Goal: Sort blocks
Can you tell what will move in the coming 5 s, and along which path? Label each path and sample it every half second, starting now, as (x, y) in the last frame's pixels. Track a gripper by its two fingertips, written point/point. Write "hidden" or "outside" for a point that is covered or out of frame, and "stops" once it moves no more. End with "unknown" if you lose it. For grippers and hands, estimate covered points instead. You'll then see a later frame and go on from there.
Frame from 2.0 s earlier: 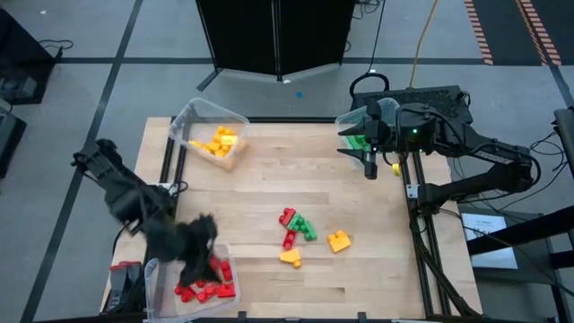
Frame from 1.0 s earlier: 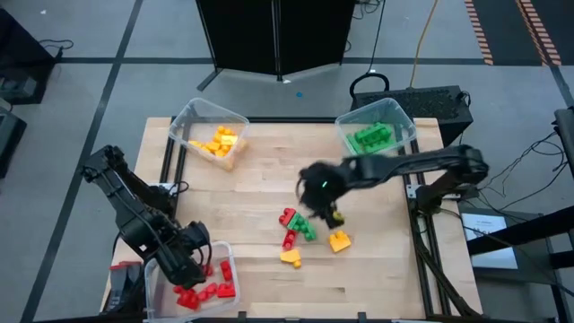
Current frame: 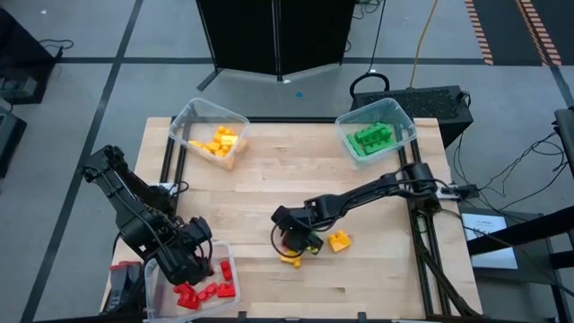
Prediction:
red block: (289, 240) hidden (257, 207) (262, 170) (275, 139) (295, 127) (300, 129) (296, 135) (291, 138) (287, 139) (282, 139)
robot's left gripper: (196, 247)/(207, 265) (206, 240)/(217, 258) (226, 204)/(239, 221) (223, 156)/(243, 170) (240, 151)/(259, 165) (271, 140)/(282, 163) (286, 122)/(296, 145) (285, 115)/(295, 138) (293, 118)/(303, 141) (293, 117)/(303, 140) (295, 123)/(300, 135)
robot's right gripper: (290, 245)/(281, 236) (290, 232)/(285, 227) (260, 206)/(257, 199) (264, 154)/(262, 145) (274, 142)/(273, 132) (296, 133)/(294, 123) (299, 136)/(297, 125) (293, 141)/(291, 130) (291, 142)/(288, 131) (287, 145)/(284, 134) (287, 145)/(284, 134)

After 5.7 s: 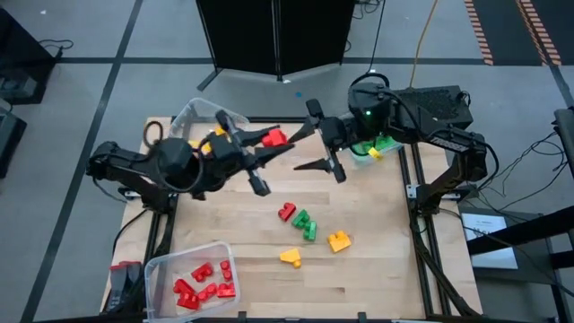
red block: (274, 139) (231, 218) (195, 283) (194, 288) stops
red block: (287, 212) (287, 212) (287, 212) (287, 212) (285, 207) (279, 195) (273, 184) (282, 154) (302, 122) (319, 122) (345, 115)
robot's left gripper: (284, 129)/(285, 132) (239, 225)/(240, 228) (193, 279)/(195, 285) (181, 267)/(186, 280) (183, 265)/(189, 278) (187, 262)/(194, 275) (202, 249)/(209, 260) (230, 190)/(241, 200) (239, 147)/(251, 153) (299, 148)/(304, 161) (310, 122)/(315, 135)
robot's right gripper: (295, 166)/(287, 143) (320, 184)/(311, 165) (314, 188)/(306, 170) (296, 204)/(288, 188) (286, 218)/(278, 205) (291, 216)/(283, 204) (288, 210)/(284, 202) (277, 149)/(276, 138) (302, 126)/(301, 114) (319, 131)/(316, 118) (340, 124)/(337, 110)

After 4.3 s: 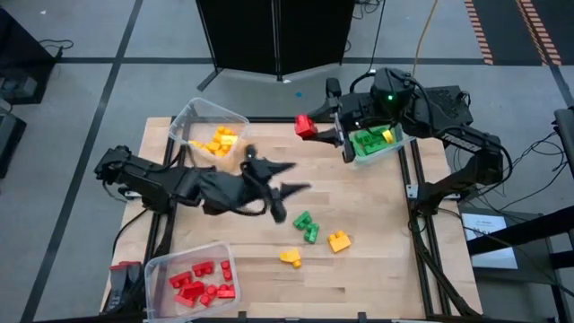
red block: (305, 127) (341, 116) (337, 118) (329, 120) (318, 123) (312, 125) (312, 126) (297, 109) (239, 110) hidden hidden
robot's left gripper: (293, 163)/(299, 174) (306, 134)/(311, 148) (306, 107)/(313, 118) (309, 112)/(316, 129) (306, 104)/(318, 128) (311, 111)/(319, 131) (312, 114)/(315, 121) (294, 101)/(297, 104) (234, 107)/(237, 108) (239, 191)/(241, 193) (202, 262)/(204, 265)
robot's right gripper: (304, 133)/(302, 121) (346, 123)/(343, 108) (331, 126)/(329, 112) (330, 126)/(327, 112) (317, 131)/(314, 117) (310, 134)/(307, 121) (310, 134)/(307, 121) (323, 149)/(317, 120) (341, 156)/(334, 131) (352, 161)/(344, 136) (351, 161)/(343, 136)

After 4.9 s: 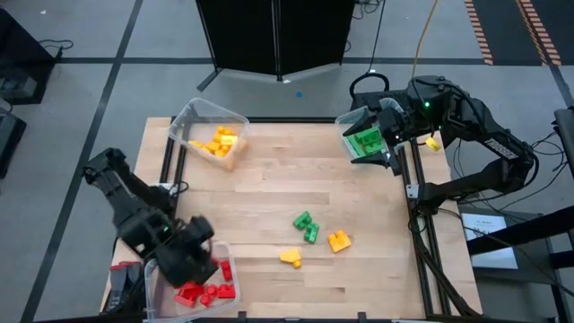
green block: (302, 220) (302, 220) (302, 220) (302, 220) (300, 220) hidden hidden (362, 137) hidden hidden (361, 140)
robot's left gripper: (208, 254)/(210, 257) (190, 276)/(196, 285) (196, 269)/(205, 283) (203, 265)/(212, 278) (203, 265)/(212, 278) (207, 259)/(217, 273) (210, 256)/(220, 269) (211, 257)/(221, 270) (212, 256)/(221, 269) (219, 246)/(229, 258) (269, 195)/(281, 206)
robot's right gripper: (352, 161)/(344, 136) (341, 173)/(334, 150) (318, 210)/(306, 190) (303, 229)/(292, 214) (300, 220)/(295, 212) (300, 199)/(296, 191) (342, 128)/(344, 120) (364, 136)/(367, 128) (350, 143)/(353, 122) (334, 202)/(324, 179) (371, 177)/(368, 150)

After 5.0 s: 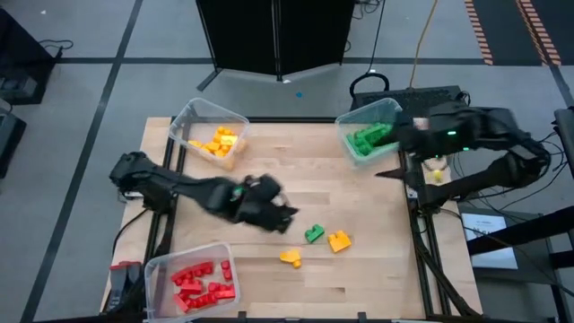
green block: (314, 233) hidden hidden hidden (340, 187) (355, 141) (361, 126) (364, 133) stops
robot's left gripper: (275, 194)/(287, 206) (307, 210)/(316, 222) (308, 221)/(315, 233) (310, 222)/(313, 226) (337, 191)/(340, 195) (353, 127)/(356, 130) (358, 125)/(361, 127) (353, 116)/(363, 125) (343, 172)/(347, 188) (348, 212)/(351, 228) (343, 222)/(350, 244)
robot's right gripper: (374, 175)/(371, 148) (399, 167)/(399, 140) (401, 167)/(400, 140) (400, 164)/(402, 138) (404, 163)/(405, 138) (417, 158)/(418, 132) stops

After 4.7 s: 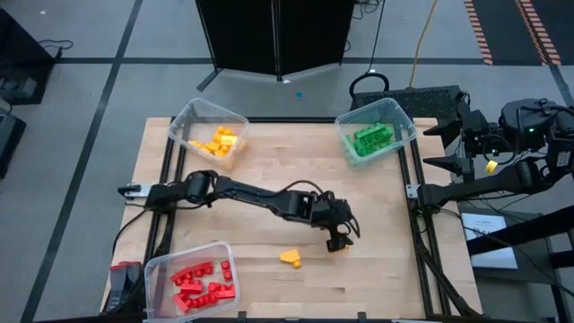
yellow square block: (339, 241) (339, 241) (339, 241) (335, 220) (332, 198) (255, 138) (206, 135) stops
robot's left gripper: (346, 217)/(350, 236) (341, 227)/(348, 248) (336, 233)/(342, 249) (336, 234)/(341, 244) (327, 195)/(334, 205) (247, 136)/(258, 142) (197, 139)/(209, 140) (192, 133)/(216, 132) (264, 171)/(275, 186) (287, 223)/(294, 242) (293, 243)/(297, 262)

